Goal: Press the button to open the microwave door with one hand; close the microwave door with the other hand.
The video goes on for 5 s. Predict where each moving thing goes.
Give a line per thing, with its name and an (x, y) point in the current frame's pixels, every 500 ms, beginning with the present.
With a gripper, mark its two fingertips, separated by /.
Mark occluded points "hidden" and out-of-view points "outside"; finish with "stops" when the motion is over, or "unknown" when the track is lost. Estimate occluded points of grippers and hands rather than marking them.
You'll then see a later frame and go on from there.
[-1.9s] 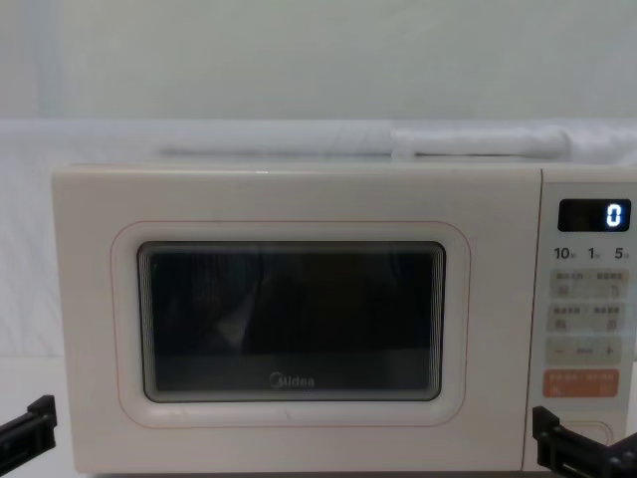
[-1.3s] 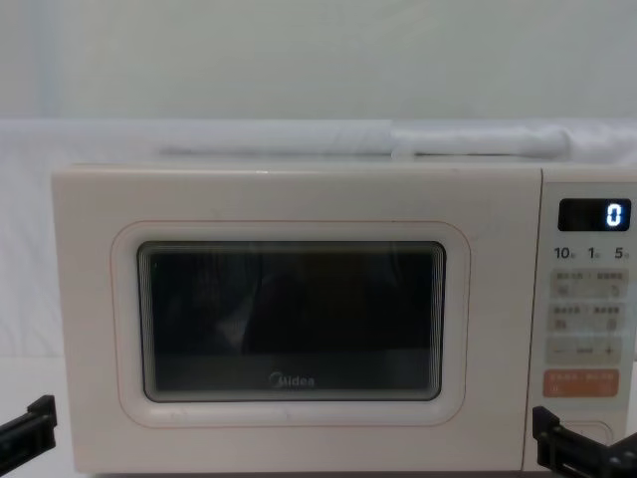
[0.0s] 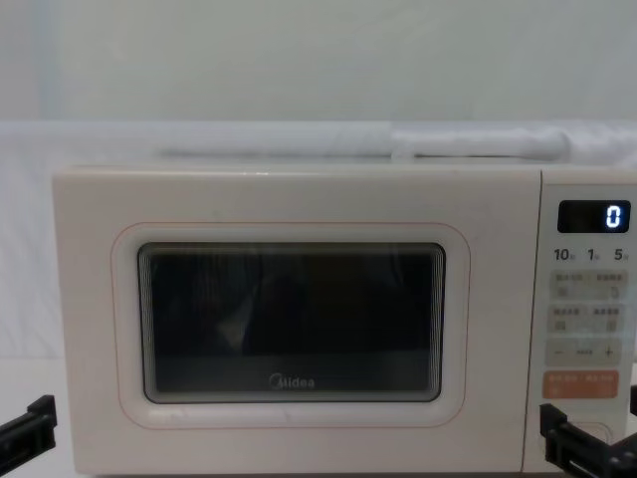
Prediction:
right gripper: (547, 417)/(635, 400) (573, 415)/(619, 406) (594, 413)/(605, 411) (594, 413)/(605, 411) (589, 422)/(600, 421) (575, 439)/(586, 438) (565, 446)/(576, 445) (573, 446)/(584, 445) (585, 439)/(595, 438) (579, 439)/(589, 438) (572, 439)/(582, 438)

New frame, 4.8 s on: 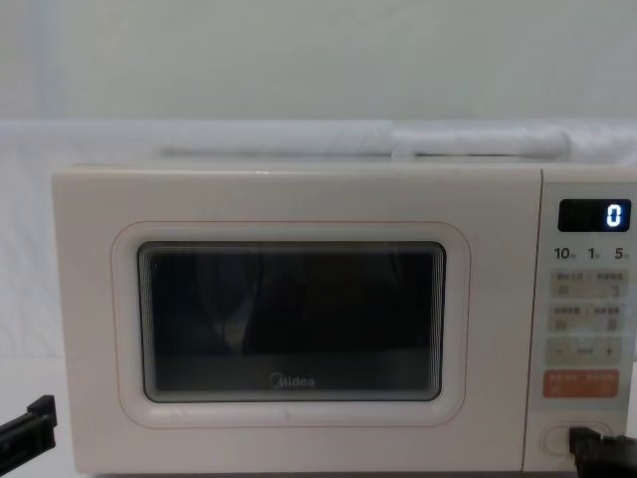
cream microwave door: (297, 320) (295, 320) (293, 320) (217, 325) (122, 333) (46, 339) stops
right gripper: (574, 440)/(584, 439) (568, 437)/(578, 436) (563, 434)/(573, 433) (566, 433)/(576, 433) (572, 434)/(582, 433) (581, 434)/(591, 433) (596, 433)/(606, 432) (620, 407)/(626, 406) outside outside outside

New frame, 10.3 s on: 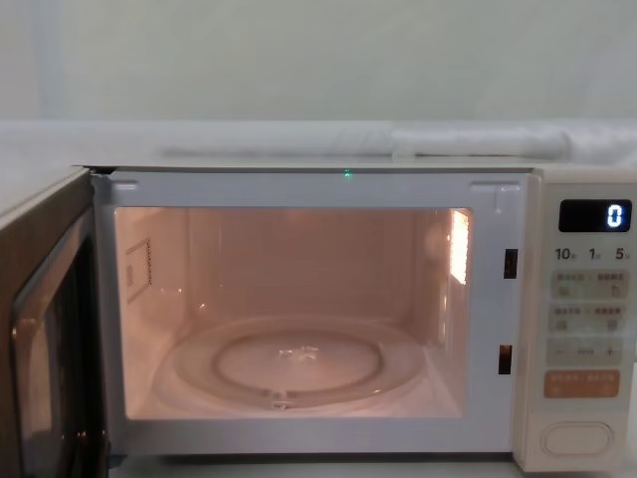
cream microwave door: (48, 343) (48, 343) (242, 353) (315, 337) (313, 333) (311, 329) (308, 326) (306, 322) (304, 321) (302, 321) (297, 320)
left gripper: outside outside (164, 246)/(176, 251) (346, 201)/(357, 205) (402, 211)/(413, 215) (438, 216)/(448, 221) (500, 201)/(511, 207) (517, 183)/(527, 190) (503, 178)/(514, 185) (501, 186)/(511, 193) (492, 187)/(502, 194)

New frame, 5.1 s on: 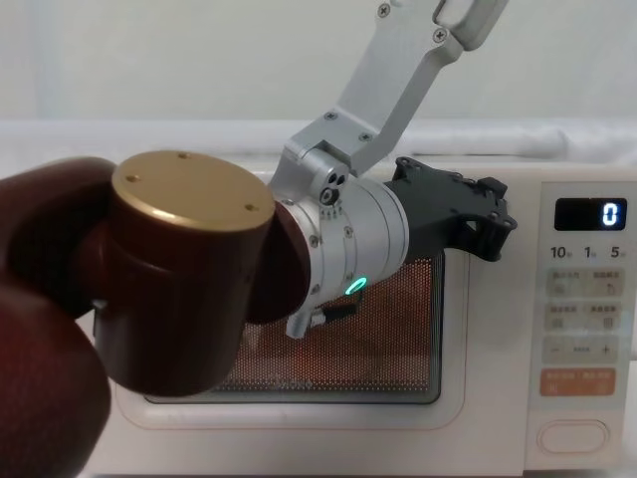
left gripper: (491, 187)/(501, 194) (483, 186)/(493, 193) (477, 194)/(488, 201) (396, 215)/(408, 222) (201, 259)/(212, 266) (73, 280)/(86, 286) outside outside outside outside outside

